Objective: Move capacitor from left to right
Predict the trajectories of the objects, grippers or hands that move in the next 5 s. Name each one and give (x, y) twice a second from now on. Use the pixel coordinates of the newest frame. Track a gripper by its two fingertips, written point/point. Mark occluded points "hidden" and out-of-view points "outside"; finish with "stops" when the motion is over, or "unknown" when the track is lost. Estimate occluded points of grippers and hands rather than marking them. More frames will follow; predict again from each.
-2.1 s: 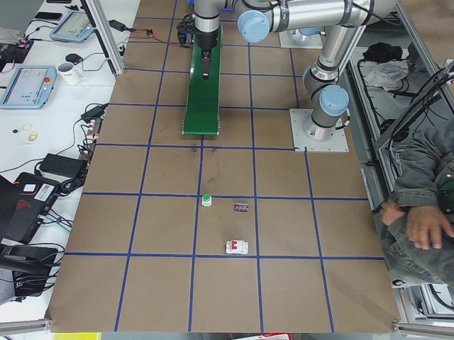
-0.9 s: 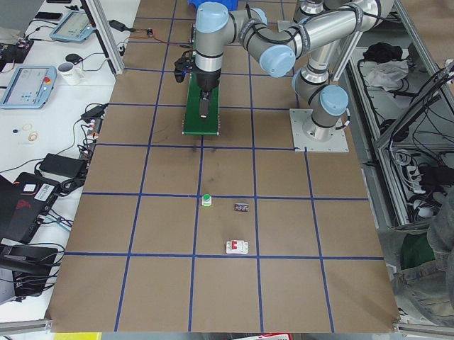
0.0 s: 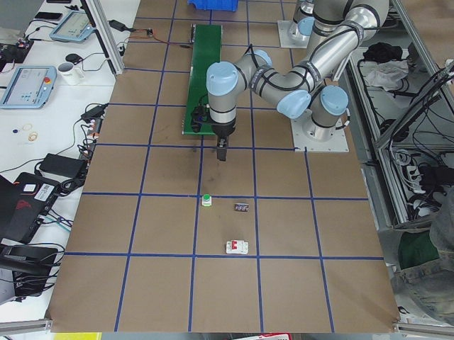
robot's left gripper: (223, 160)/(225, 140) (229, 173)/(230, 152) (232, 189)/(232, 168) (231, 200)/(232, 179) (236, 208)/(236, 187) (238, 208)/(239, 188) (240, 214)/(240, 195) (243, 216)/(244, 197) (245, 215)/(246, 200) (247, 213)/(247, 205) (249, 213)/(249, 206)

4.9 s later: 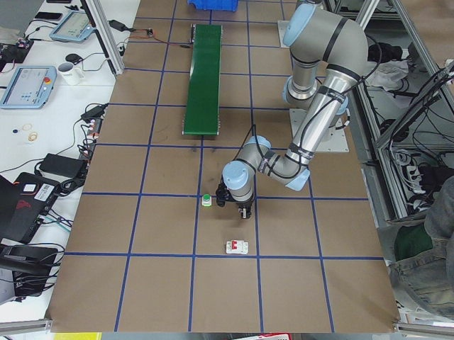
dark brown capacitor: (243, 209) (233, 187) (223, 164) (211, 140) (200, 116) (201, 114) (202, 111) (204, 109) (204, 103) (204, 98) (205, 92)
robot's left gripper: (249, 214)/(249, 206) (246, 206)/(246, 199) (232, 174)/(232, 168) (214, 144)/(214, 138) (204, 121)/(204, 116) (205, 113)/(205, 108) (208, 112)/(208, 107) (207, 113)/(208, 107) (206, 115)/(207, 101) (196, 103)/(197, 88) (192, 98)/(192, 83)

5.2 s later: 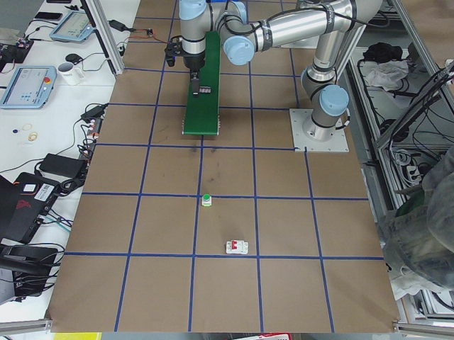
dark brown capacitor: (205, 90) (205, 84) (205, 78) (206, 73) (207, 67) (207, 63) (207, 58) (208, 54) hidden hidden hidden
robot's left gripper: (196, 97)/(195, 82) (206, 92)/(205, 78) (209, 84)/(209, 70) (211, 80)/(212, 66) (212, 77)/(214, 63) (213, 71)/(213, 56) stops
robot's right gripper: (209, 3)/outside (209, 11)/(211, 3) (207, 20)/(208, 12) (205, 25)/(206, 16) (203, 29)/(204, 21) (205, 35)/(206, 27) (207, 37)/(208, 30) (207, 38)/(208, 30) (208, 40)/(209, 32) (207, 43)/(209, 36) (206, 46)/(208, 39)

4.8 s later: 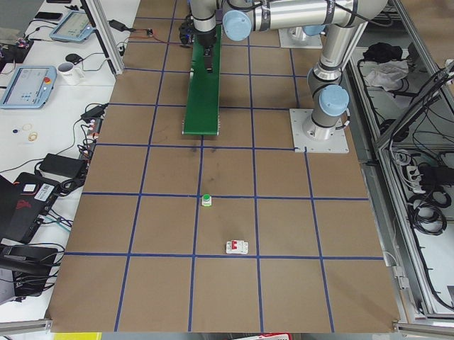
robot's right gripper: (207, 45)/(208, 38) (208, 46)/(208, 42) (212, 34)/(212, 31) outside outside outside outside outside outside outside outside

